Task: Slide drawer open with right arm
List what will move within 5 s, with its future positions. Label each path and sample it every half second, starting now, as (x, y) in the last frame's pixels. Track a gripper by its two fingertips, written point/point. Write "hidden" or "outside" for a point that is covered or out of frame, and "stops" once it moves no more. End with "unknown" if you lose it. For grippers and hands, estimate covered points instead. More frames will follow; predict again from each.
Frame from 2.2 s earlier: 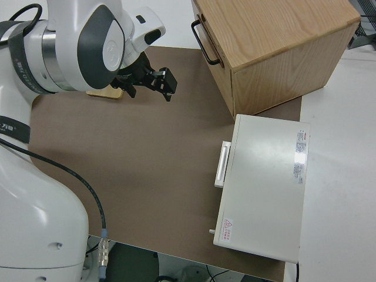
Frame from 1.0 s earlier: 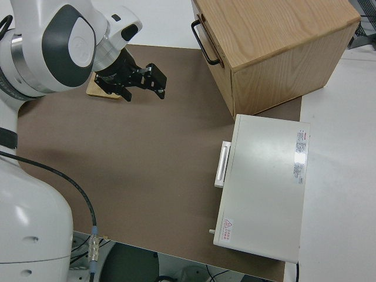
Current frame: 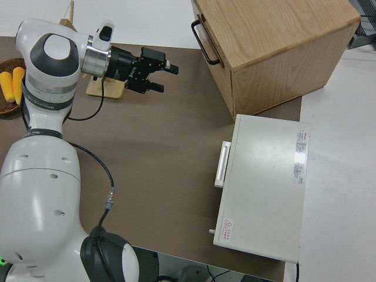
robot's right gripper: (179, 71)/(166, 89) (182, 65)/(174, 83) (186, 57)/(182, 77) (193, 48)/(192, 68) (196, 38)/(196, 59) (200, 37)/(200, 56) (210, 34)/(210, 52) (214, 32)/(214, 47) (210, 33)/(210, 48) (210, 35)/(210, 48) (211, 44)/(211, 48)

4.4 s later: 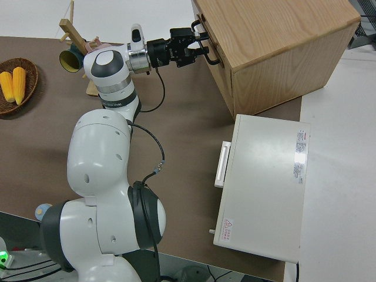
wooden drawer with black handle: (254, 33) (253, 34) (251, 35) (242, 39) (232, 43) (222, 47) (212, 51) (199, 57) (194, 60) (189, 63) (183, 66)
small green carton: hidden hidden hidden hidden hidden hidden (202, 63) (189, 69) (184, 72) (178, 76) (173, 79)
robot's right gripper: (210, 34)/(210, 48) (211, 44)/(211, 48) (209, 45)/(209, 48) (200, 49)/(200, 53) (187, 55)/(187, 58) (176, 60)/(176, 63) (166, 65)/(166, 69) (153, 71)/(154, 74) (145, 77)/(146, 81) (137, 83)/(138, 86) (134, 86)/(135, 89)

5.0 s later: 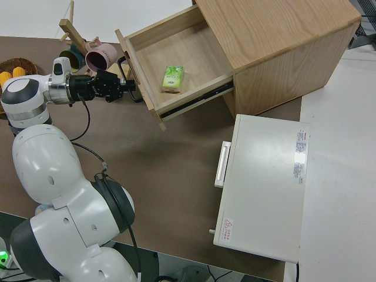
robot's right gripper: (134, 86)/(135, 89) (130, 89)/(131, 92) (122, 85)/(127, 99) (118, 81)/(125, 99) (116, 80)/(121, 99) (121, 79)/(115, 96) (141, 82)/(121, 93) (159, 89)/(130, 92) (168, 103)/(136, 101) (172, 111)/(138, 104) (174, 112)/(141, 104)

